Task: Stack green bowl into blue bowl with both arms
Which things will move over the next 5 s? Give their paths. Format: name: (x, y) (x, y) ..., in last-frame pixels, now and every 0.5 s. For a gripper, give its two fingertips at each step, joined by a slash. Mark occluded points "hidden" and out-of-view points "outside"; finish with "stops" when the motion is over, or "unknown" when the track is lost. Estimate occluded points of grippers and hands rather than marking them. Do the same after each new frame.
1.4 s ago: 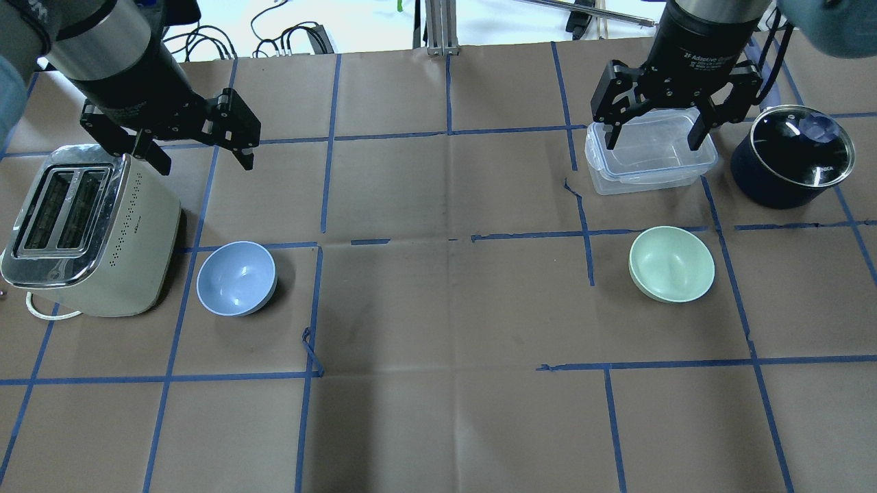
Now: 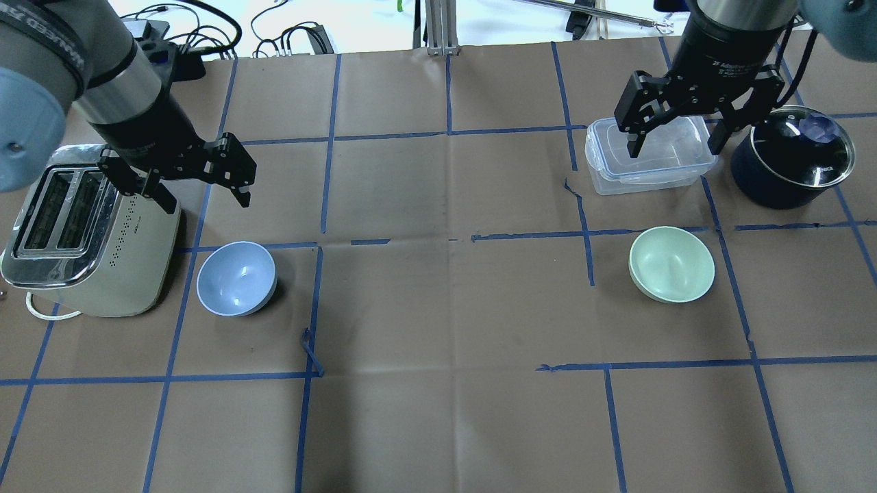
blue bowl: (237, 278) (237, 278) (237, 278) (236, 276) (235, 275) (257, 256) (360, 214) (421, 223) (437, 244) (446, 238) (447, 237)
green bowl: (671, 264) (671, 264) (671, 264) (671, 264) (671, 264) (672, 264) (679, 256) (697, 213) (715, 191) (717, 187) (703, 185)
robot's left gripper: (178, 209)/(246, 203) (214, 254)/(269, 249) (245, 274)/(293, 270) (256, 277)/(291, 273) (271, 278)/(278, 277) (293, 254)/(295, 253) (392, 217)/(394, 217) (456, 226)/(459, 226) (471, 246)/(474, 247) (463, 235)/(491, 243) (424, 196)/(476, 207)
robot's right gripper: (638, 154)/(712, 151) (722, 193)/(792, 189) (740, 223)/(804, 219) (709, 248)/(765, 248) (691, 268)/(741, 271) (696, 271)/(730, 272) (717, 258)/(719, 258) (739, 215)/(741, 215) (762, 192)/(765, 192) (765, 187)/(768, 188) (750, 188)/(753, 188)

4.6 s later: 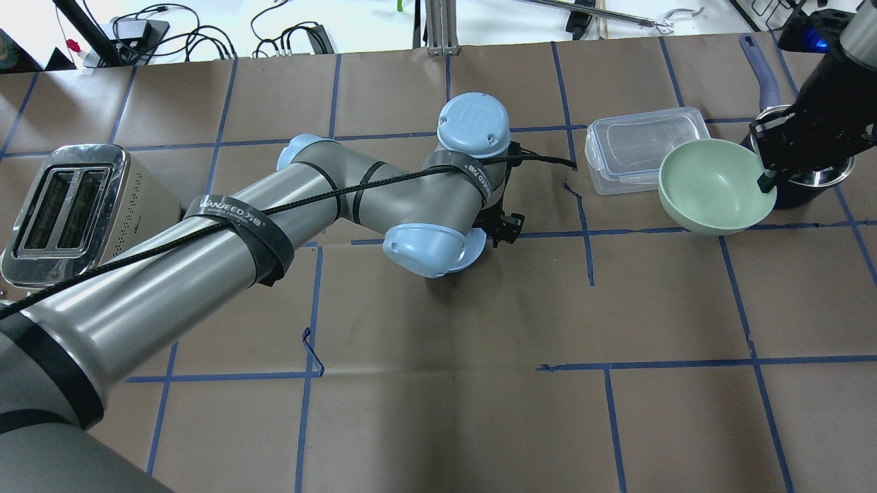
green bowl: (717, 186) (701, 185) (608, 184) (511, 184) (456, 194) (445, 215) (447, 231) stops
robot's left gripper: (460, 231)/(492, 240) (415, 192)/(468, 203) (289, 189)/(354, 197) (220, 189)/(287, 196) (218, 178)/(284, 184) stops
robot's right gripper: (764, 187)/(767, 188) (747, 188)/(749, 188) (685, 185)/(688, 185) (562, 185)/(564, 185) (491, 202)/(494, 203) (485, 222)/(487, 223) (486, 237)/(488, 238) (479, 231)/(493, 234) (467, 194)/(521, 206) (538, 180)/(605, 186) (601, 184)/(676, 187)

